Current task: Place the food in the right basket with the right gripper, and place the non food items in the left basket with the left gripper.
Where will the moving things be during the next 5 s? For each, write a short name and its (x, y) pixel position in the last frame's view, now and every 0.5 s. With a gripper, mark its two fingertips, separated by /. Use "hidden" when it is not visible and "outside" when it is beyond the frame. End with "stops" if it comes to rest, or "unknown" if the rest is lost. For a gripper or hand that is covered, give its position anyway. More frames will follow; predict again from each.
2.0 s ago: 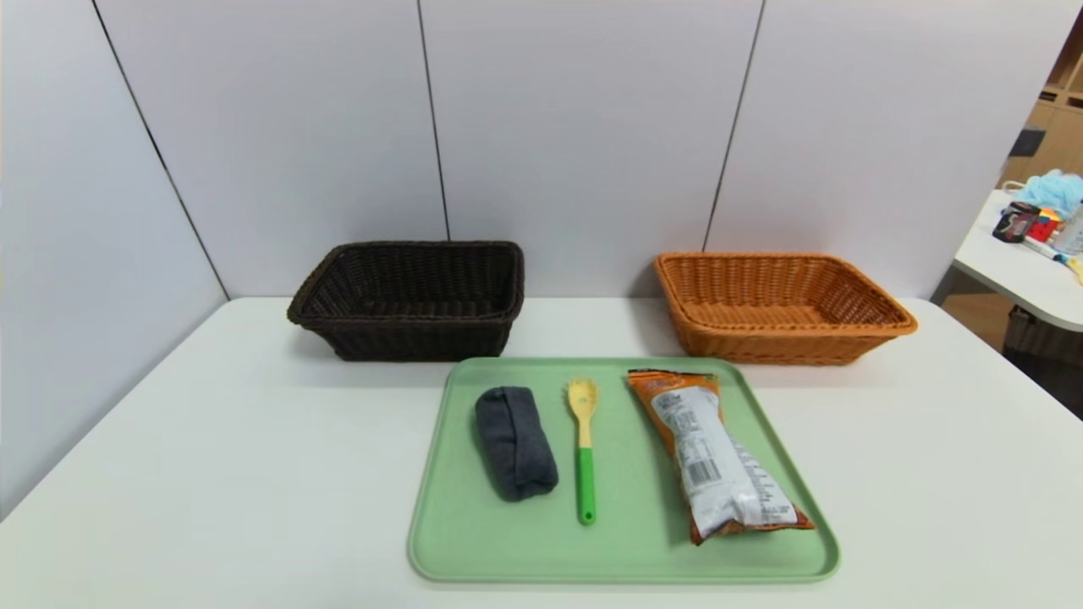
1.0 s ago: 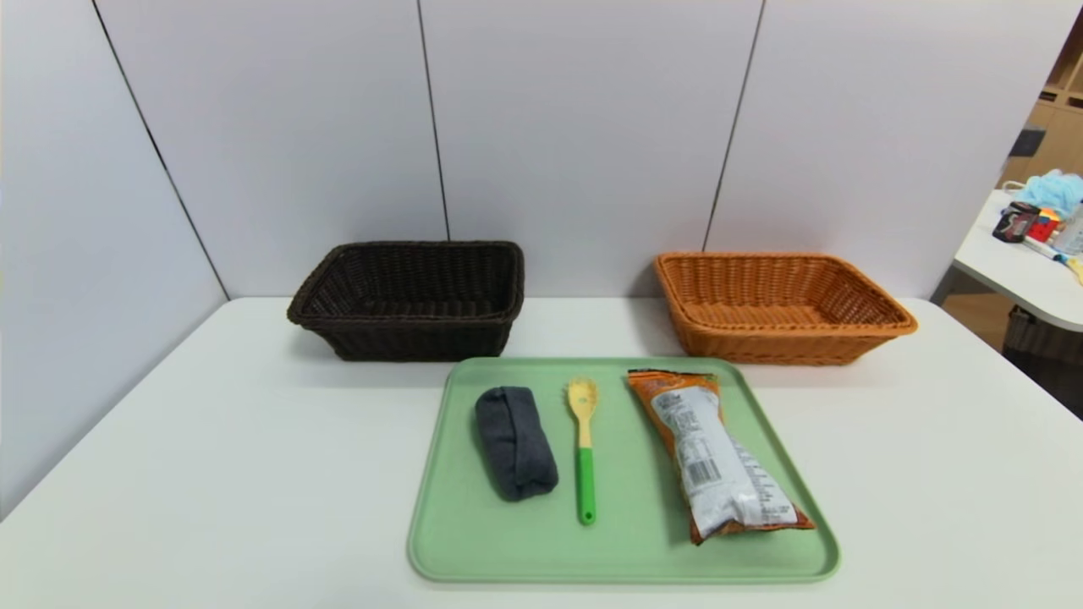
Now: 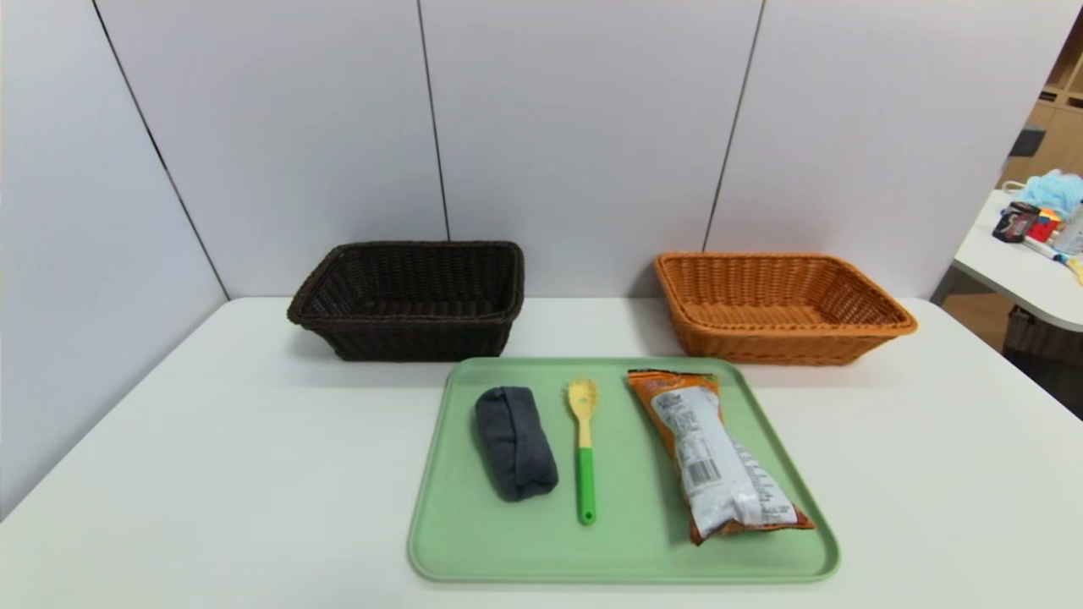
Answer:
robot's left gripper: outside outside/(59, 604) outside/(123, 479) (90, 430)/(203, 444) (195, 409)/(274, 431) (258, 398)/(325, 420) (272, 400)/(337, 425) (276, 404)/(341, 431) (276, 410)/(340, 437) stops
robot's right gripper: outside outside outside/(400, 93) (1015, 491)/outside (929, 471)/(1009, 437) (821, 452)/(886, 415) (728, 430)/(815, 406) (685, 448)/(774, 425) (660, 449)/(746, 431) (657, 457)/(740, 440) (674, 455)/(720, 448)

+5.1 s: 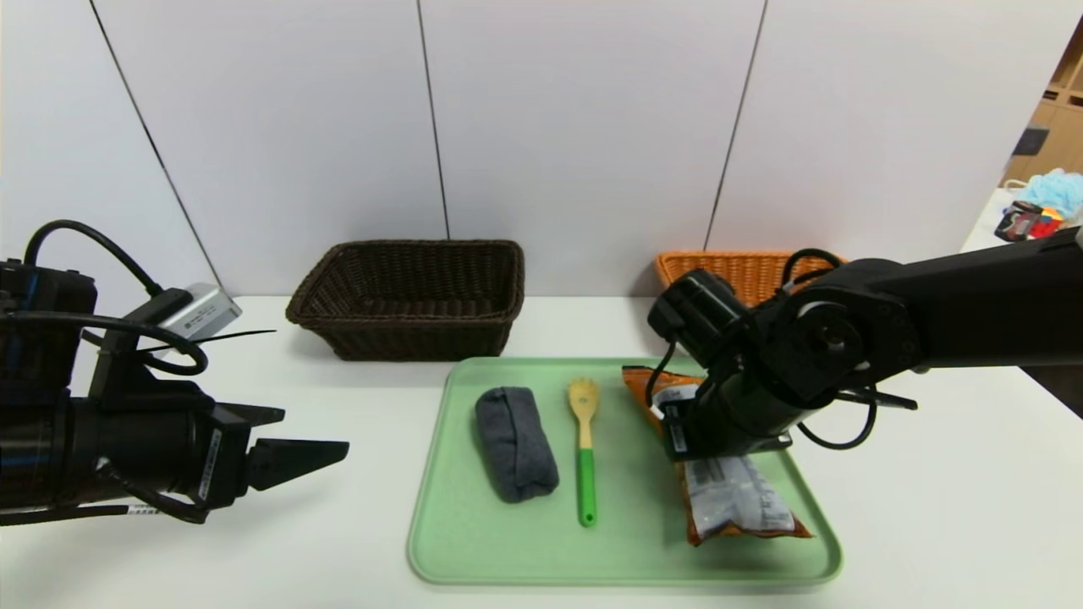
orange and white snack bag: (714, 457) (723, 412) (783, 325) (884, 297) (910, 266) (882, 246) (820, 243) (796, 260) (785, 263) (768, 276) (756, 295)
robot's left gripper: (275, 417)/(339, 444) (272, 417)/(337, 445) (269, 416)/(334, 444) (267, 421)/(332, 450) (270, 428)/(334, 457) (272, 438)/(336, 469) (273, 448)/(337, 479) stops
robot's right gripper: (679, 453)/(716, 447) (696, 402)/(717, 399) (755, 314)/(778, 310) (856, 293)/(875, 281) (896, 277)/(907, 258) (865, 257)/(872, 238) (809, 254)/(815, 238) (789, 276)/(793, 261) (783, 274)/(787, 260) (774, 281)/(784, 242) (782, 279)/(801, 223)

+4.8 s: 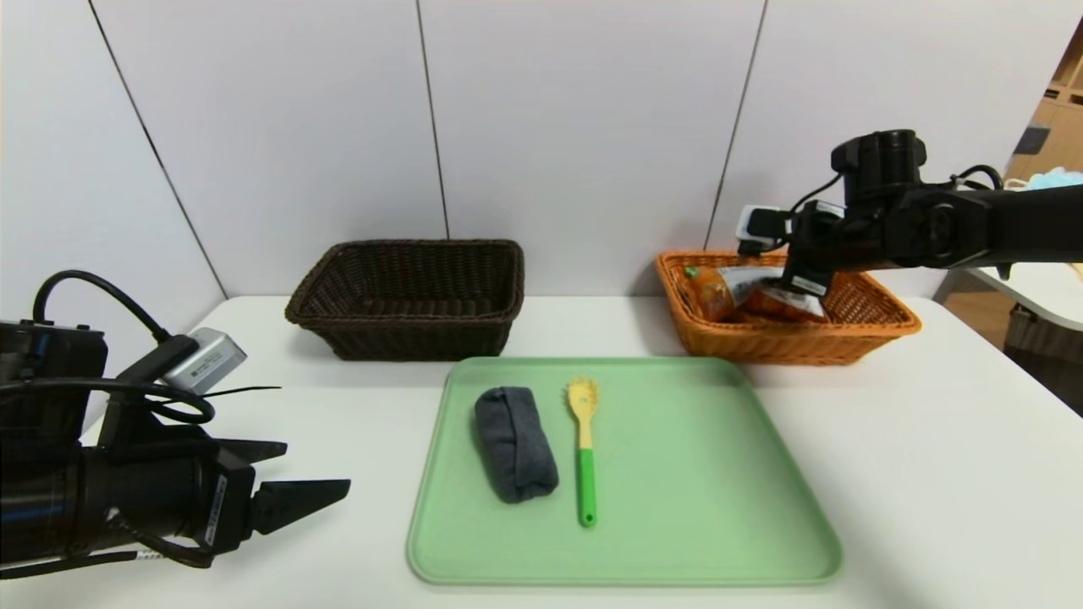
robot's left gripper: (277, 453)/(341, 483) (280, 437)/(343, 467) (284, 416)/(347, 445) (323, 392)/(383, 423) (394, 388)/(453, 422) (447, 390)/(523, 417) (513, 382)/(593, 413) (566, 390)/(652, 421) (566, 402)/(652, 431) (561, 410)/(649, 434) (553, 423)/(643, 445)
robot's right gripper: (774, 279)/(790, 229) (794, 263)/(833, 205) (827, 278)/(905, 242) (869, 345)/(970, 336) (926, 436)/(1036, 432) (922, 447)/(1026, 450) (906, 442)/(1009, 448) (903, 444)/(1006, 451) (902, 448)/(1006, 455) (899, 451)/(1002, 457) (899, 459)/(1002, 464)

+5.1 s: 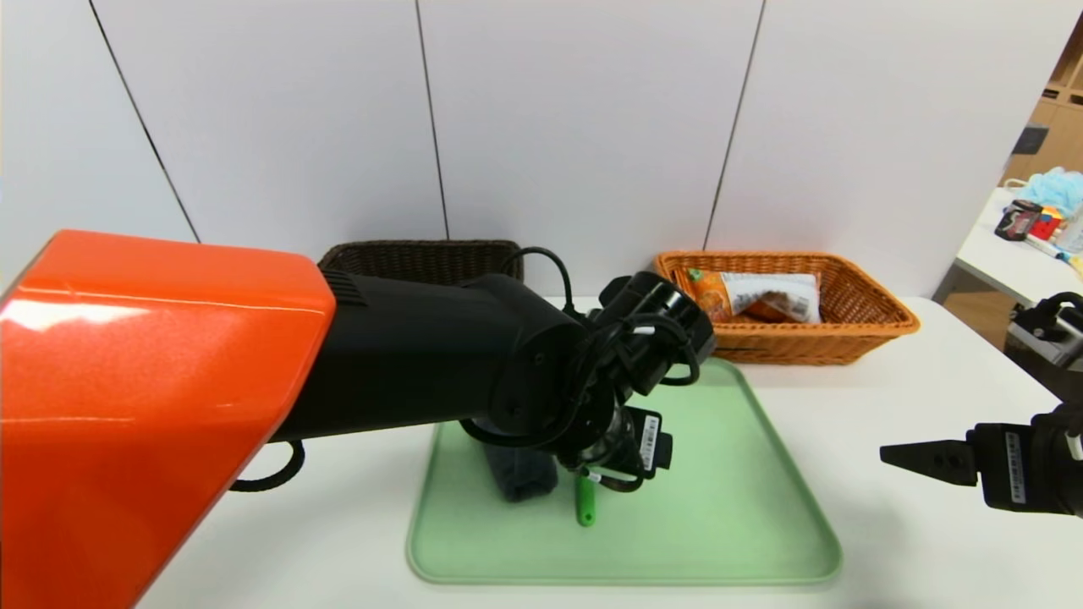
wooden pasta spoon with green handle: (584, 447) (584, 447) (587, 448) (590, 449) (593, 450) (600, 441) (585, 400) (495, 294) (428, 262) (399, 250) (413, 261)
robot's left gripper: (559, 425)/(649, 447) (565, 437)/(654, 460) (565, 439)/(654, 458) (566, 443)/(654, 462) (586, 449)/(632, 459) (606, 457)/(608, 457) (596, 413)/(598, 414) (489, 308)/(491, 308) (386, 258)/(388, 258) (392, 262)/(394, 263) (392, 271)/(393, 273)

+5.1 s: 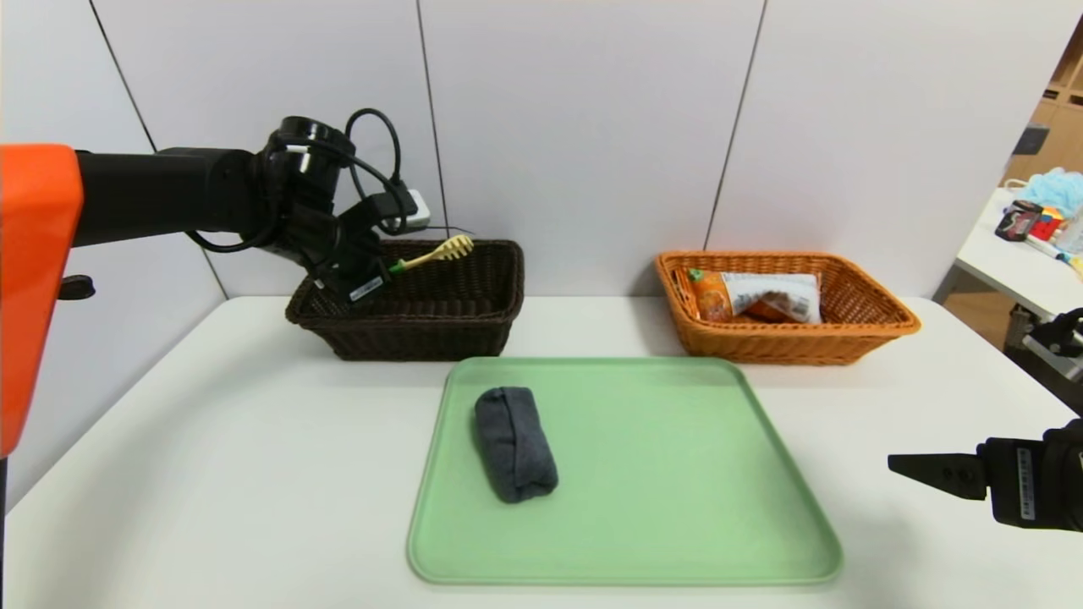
wooden pasta spoon with green handle: (415, 262) (413, 267) (412, 294) (411, 303) (411, 303) hidden hidden hidden (411, 303) stops
robot's left gripper: (391, 272)/(392, 273) (387, 274)/(387, 275) (384, 264)/(393, 290) (383, 237)/(411, 277) (425, 256)/(483, 274) (440, 293)/(522, 302) (443, 345)/(534, 340) (449, 398)/(537, 388) (467, 424)/(553, 414) (471, 438)/(556, 429) (482, 442)/(550, 436)

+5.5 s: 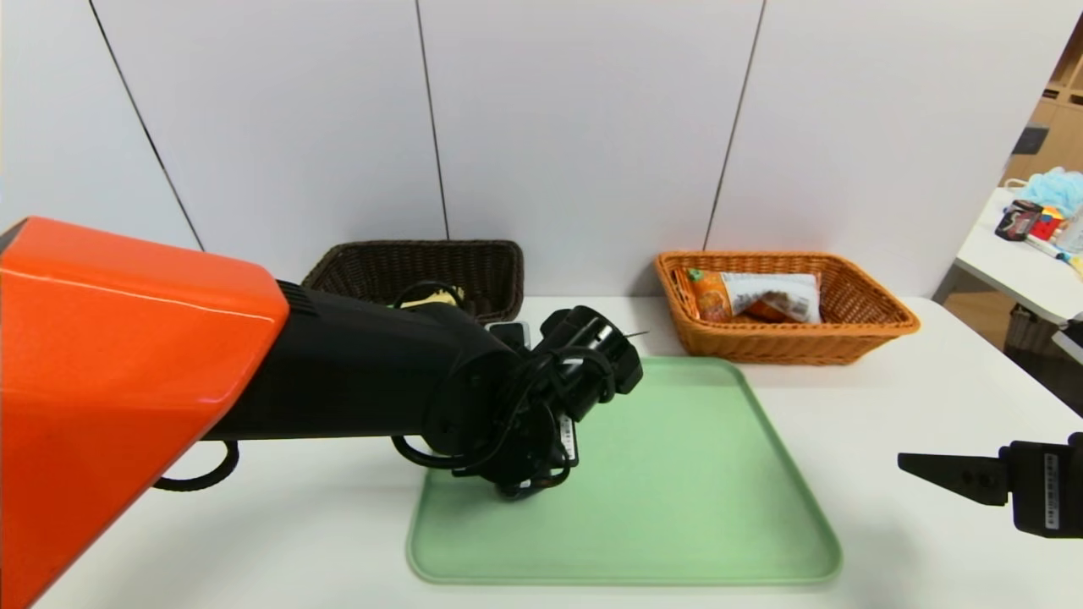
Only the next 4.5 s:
rolled dark gray cloth: (516, 443) hidden (424, 298) (386, 251) (396, 256) (404, 255) (409, 270) (415, 278) stops
robot's left gripper: (511, 437)/(523, 436) (488, 396)/(500, 396) (418, 300)/(428, 303) (394, 253)/(402, 258) (395, 254)/(400, 261) (411, 245)/(414, 253) (416, 259)/(419, 267) (415, 247)/(426, 281) (406, 230)/(430, 277) (358, 220)/(414, 256)
robot's right gripper: (920, 472)/(1023, 477) (921, 474)/(1024, 480) (923, 476)/(1027, 482) (924, 487)/(1028, 492) (925, 491)/(1029, 497) (929, 493)/(1034, 500) (935, 492)/(1041, 500) (938, 497)/(1044, 504) (939, 495)/(1044, 502) (939, 457)/(1044, 465)

